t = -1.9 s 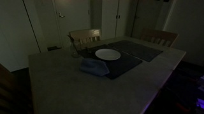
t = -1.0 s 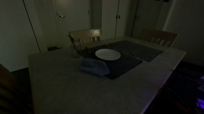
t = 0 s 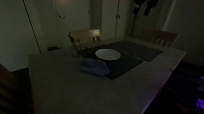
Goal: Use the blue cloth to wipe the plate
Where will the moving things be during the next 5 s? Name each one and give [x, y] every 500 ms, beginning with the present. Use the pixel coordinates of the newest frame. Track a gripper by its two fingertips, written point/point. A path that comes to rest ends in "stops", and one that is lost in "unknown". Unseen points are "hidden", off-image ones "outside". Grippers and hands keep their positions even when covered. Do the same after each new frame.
blue cloth: [94, 67] [94, 67] [94, 67] [94, 67] [94, 67] [94, 67] [94, 67] [94, 67] [95, 67] [94, 66] [92, 57]
gripper: [144, 14]/[135, 13] [127, 19]/[119, 15] [113, 28]/[107, 26] [111, 30]/[103, 29] [102, 33]/[96, 33] [100, 50]/[97, 55] [98, 61]/[97, 68] [94, 60]/[93, 68] [95, 62]/[93, 67] [93, 65]/[93, 66] [91, 55]/[91, 56]

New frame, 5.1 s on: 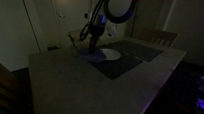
blue cloth: [92, 55] [99, 45] [107, 46] [111, 51] [109, 54] [105, 54] [103, 54] [105, 53] stops
gripper: [91, 53]/[91, 54] [98, 41]/[98, 42] [106, 43]/[105, 44] [110, 50]/[110, 51] [108, 54]/[108, 55] [103, 55]/[102, 56] [102, 55]/[101, 55] [107, 52]/[106, 52] [109, 53]/[108, 53] [106, 56]/[105, 56] [102, 56]/[101, 57]

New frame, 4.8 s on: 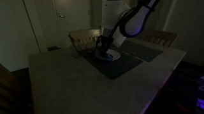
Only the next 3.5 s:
blue cloth: [104, 55] [106, 54] [108, 53] [107, 54] [105, 55] [91, 53] [87, 57] [87, 61]
gripper: [103, 56]/[103, 57] [103, 55]/[102, 55] [109, 52]/[108, 52] [110, 52]/[109, 53] [104, 57]/[103, 57] [91, 52]/[90, 53] [82, 53]/[82, 54] [89, 60]/[88, 60]

